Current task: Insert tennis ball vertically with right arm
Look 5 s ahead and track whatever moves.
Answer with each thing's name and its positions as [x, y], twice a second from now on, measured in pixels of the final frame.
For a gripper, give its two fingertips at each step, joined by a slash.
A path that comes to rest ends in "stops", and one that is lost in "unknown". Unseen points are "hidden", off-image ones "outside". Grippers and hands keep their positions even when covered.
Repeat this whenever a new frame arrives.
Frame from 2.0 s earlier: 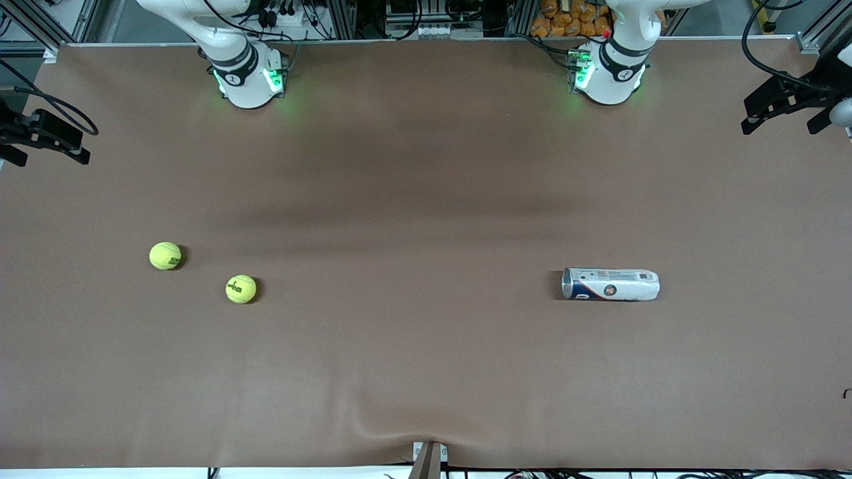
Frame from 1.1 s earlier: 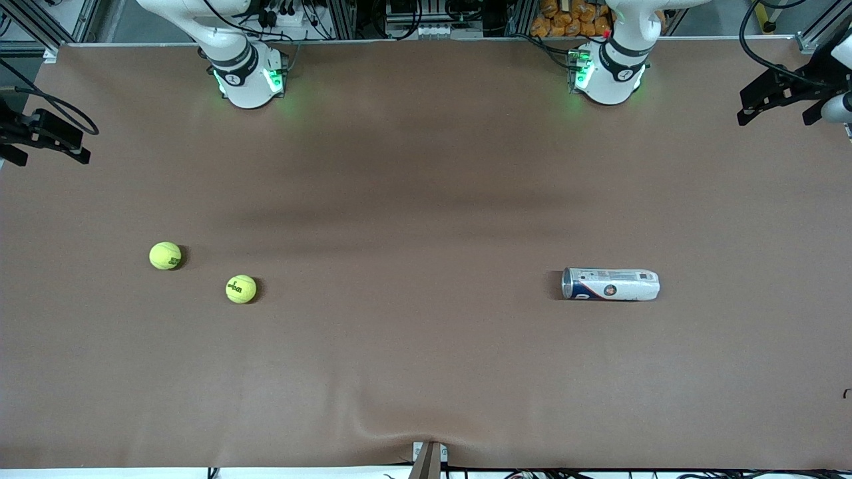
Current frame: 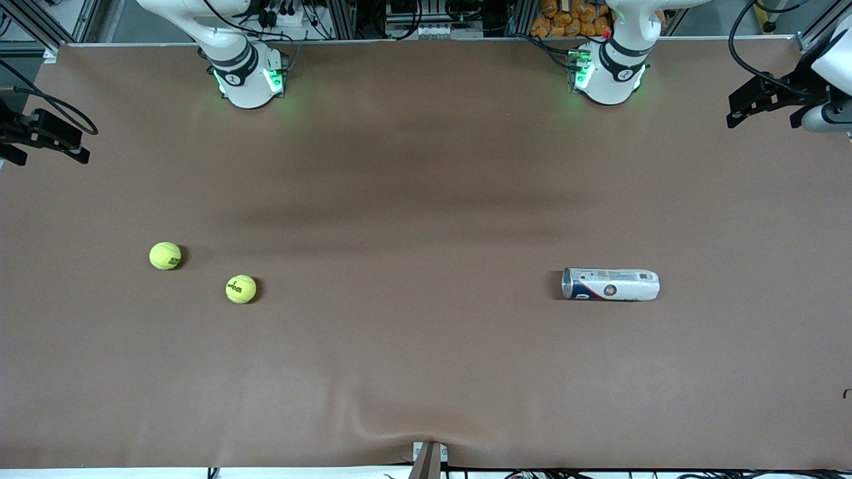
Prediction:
robot's left gripper: [730, 125]/[788, 124] [705, 137]/[760, 138] [672, 151]/[726, 155] [653, 161]/[703, 167] [647, 175]/[694, 186] [645, 191]/[688, 209] [641, 219]/[677, 244] [625, 240]/[652, 270] [627, 260]/[644, 293] [616, 269]/[628, 303] [614, 276]/[622, 310]

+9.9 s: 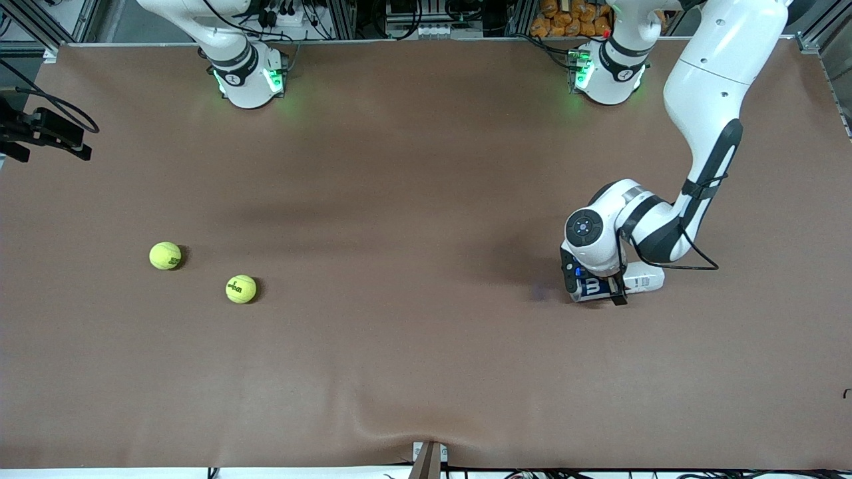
white tennis ball can: [619, 282] [618, 281] [614, 282] [593, 285] [557, 286] [517, 283] [468, 279] [419, 276] [404, 283] stops
robot's left gripper: [615, 263]/[623, 296] [615, 266]/[622, 295] [612, 270]/[618, 296] [595, 273]/[601, 299] [556, 275]/[564, 302] [515, 270]/[525, 299] [471, 272]/[484, 300] [412, 268]/[427, 296] [394, 278]/[410, 304] stops
robot's right gripper: [30, 157]/[88, 155] [30, 157]/[88, 155] [30, 157]/[88, 155] [30, 157]/[87, 155] [25, 161]/[82, 160] [40, 178]/[94, 178] [68, 217]/[116, 217] [114, 246]/[157, 247] [155, 274]/[194, 274] [195, 284]/[231, 286] [214, 288]/[249, 291]

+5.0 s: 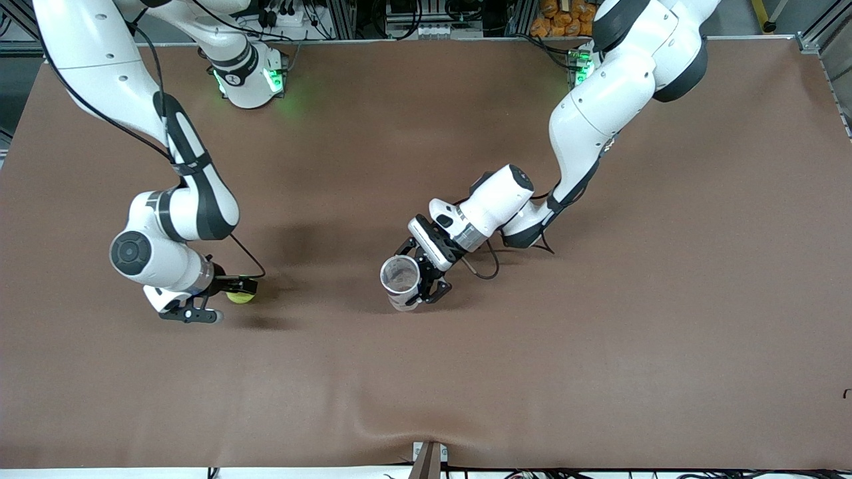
yellow tennis ball: [241, 289] [237, 290] [232, 290] [228, 291] [263, 287] [337, 267] [383, 262] [396, 265] [402, 285] stops
robot's right gripper: [216, 288]/[250, 291] [224, 285]/[258, 289] [228, 287]/[251, 289] [215, 288]/[240, 291] [243, 281]/[265, 295] [330, 255]/[350, 276] [387, 246]/[406, 265] [387, 256]/[405, 277] [382, 250]/[408, 280] [318, 257]/[348, 286] [192, 278]/[227, 297]

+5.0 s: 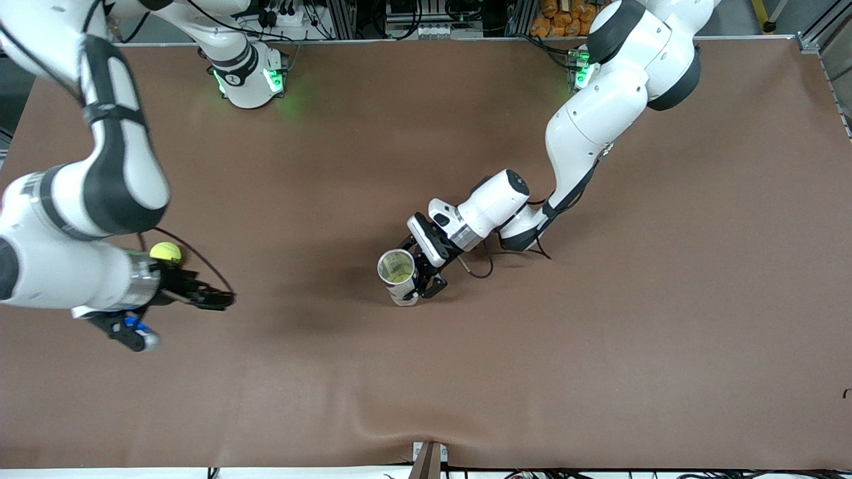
yellow tennis ball: [165, 255] [165, 255] [165, 255] [165, 255] [164, 257] [162, 262] [169, 268] [257, 274] [351, 271] [399, 268] [403, 280]
robot's right gripper: [200, 277]/[235, 297] [114, 274]/[152, 281] [100, 271]/[137, 274] [125, 258]/[158, 261] [140, 255]/[171, 258] [150, 255]/[171, 258] [149, 269]/[170, 275] [240, 274]/[257, 293] [357, 263]/[370, 287] [387, 258]/[400, 282] [386, 249]/[406, 283]

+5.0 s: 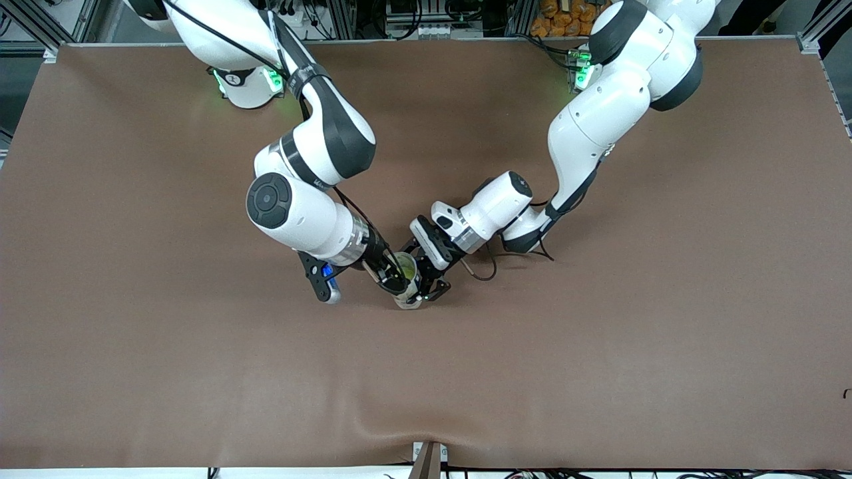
robot's left gripper: [392, 277]/[407, 302] [392, 276]/[407, 302] [397, 275]/[415, 306] [418, 278]/[438, 308] [455, 277]/[477, 307] [488, 286]/[513, 316] [504, 317]/[537, 346] [518, 348]/[554, 373] [527, 358]/[564, 379] [552, 360]/[591, 380] [565, 326]/[611, 335]
robot's right gripper: [386, 249]/[406, 283] [346, 265]/[365, 302] [238, 304]/[261, 335] [149, 287]/[178, 309] [67, 241]/[110, 255] [36, 169]/[90, 176] [39, 160]/[92, 166] [19, 144]/[76, 151] stops

